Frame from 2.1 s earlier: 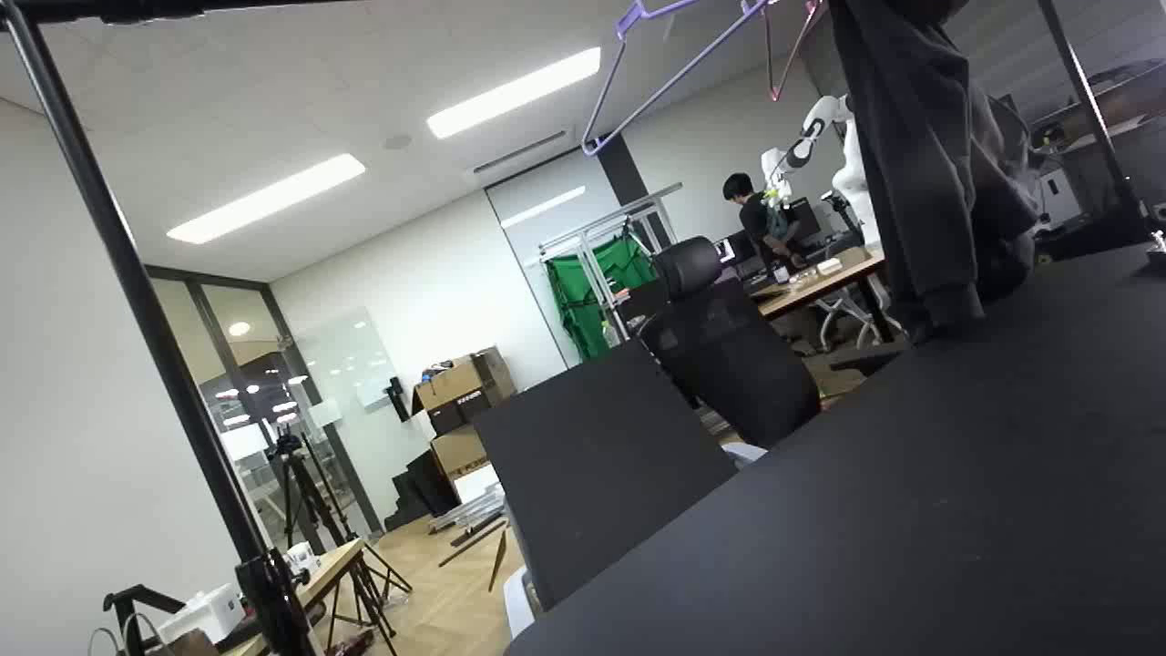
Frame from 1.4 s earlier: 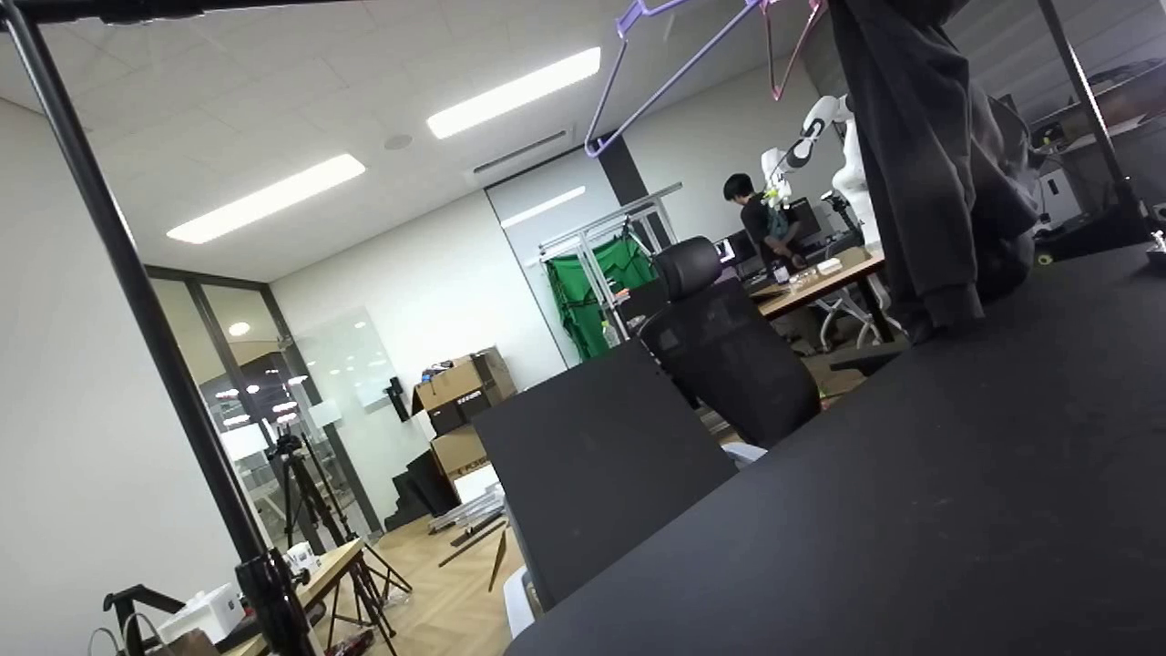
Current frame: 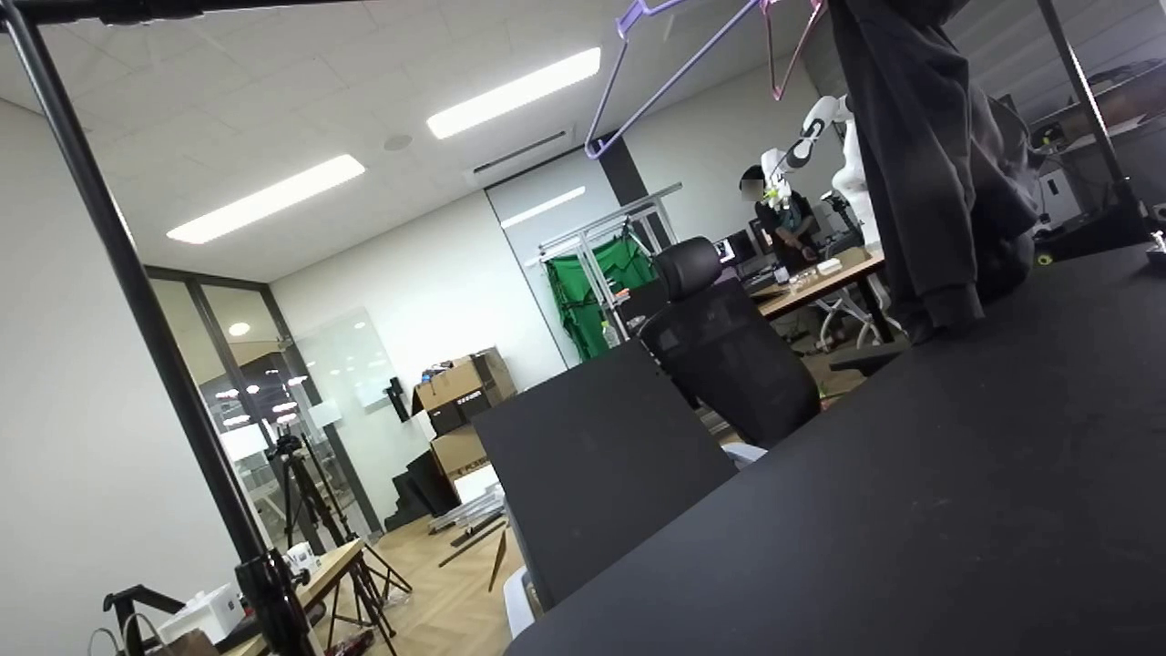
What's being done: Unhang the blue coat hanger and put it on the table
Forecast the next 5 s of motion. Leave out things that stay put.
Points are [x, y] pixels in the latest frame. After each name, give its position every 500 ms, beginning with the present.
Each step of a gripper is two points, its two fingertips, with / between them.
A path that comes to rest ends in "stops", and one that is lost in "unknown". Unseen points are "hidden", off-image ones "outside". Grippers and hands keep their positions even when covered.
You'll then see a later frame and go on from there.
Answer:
gripper: outside outside outside outside outside outside outside/[624, 6] [647, 10]/[627, 17] [643, 2]/[639, 3] outside outside

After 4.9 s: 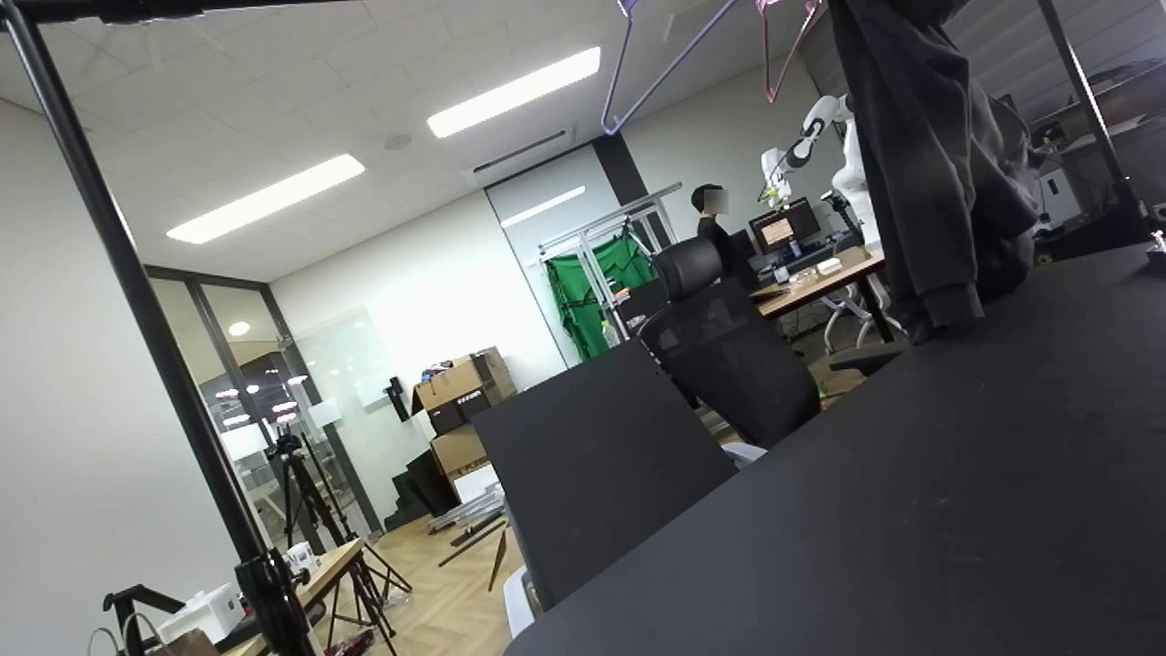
blue-purple coat hanger: [665, 31] [683, 23] [692, 17] [699, 14] [705, 9] [713, 17] [753, 55] [820, 87] [821, 91] [846, 116] [880, 164]
black hoodie: [935, 160] [940, 160] [945, 158] [943, 159] [933, 163] [932, 168] [938, 168] [943, 172] [953, 176] [972, 192] [1013, 281]
pink coat hanger: [789, 26] [795, 21] [804, 16] [802, 16] [789, 24] [792, 30] [786, 35] [788, 36] [805, 31] [825, 28] [787, 33]
gripper: outside outside outside outside outside outside [712, 2]/[708, 4] [771, 66]/[768, 68] [770, 64]/[768, 67] [788, 122]/[785, 125] [816, 177]/[814, 180]

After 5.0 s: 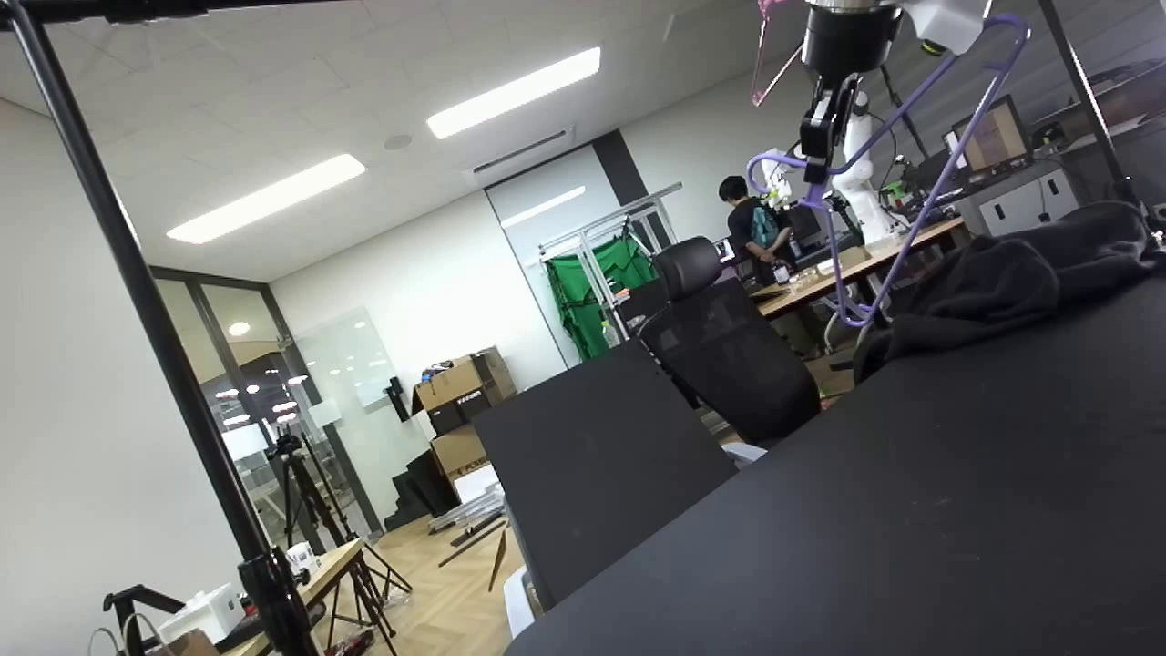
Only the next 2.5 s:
blue-purple coat hanger: [880, 164] [881, 162] [889, 177] [909, 246] [933, 336] [942, 441]
gripper: [816, 177]/[814, 180] [814, 175]/[812, 178] [821, 173]/[819, 176] [834, 257]/[832, 261] [850, 325]/[848, 330] [860, 319]/[849, 349]

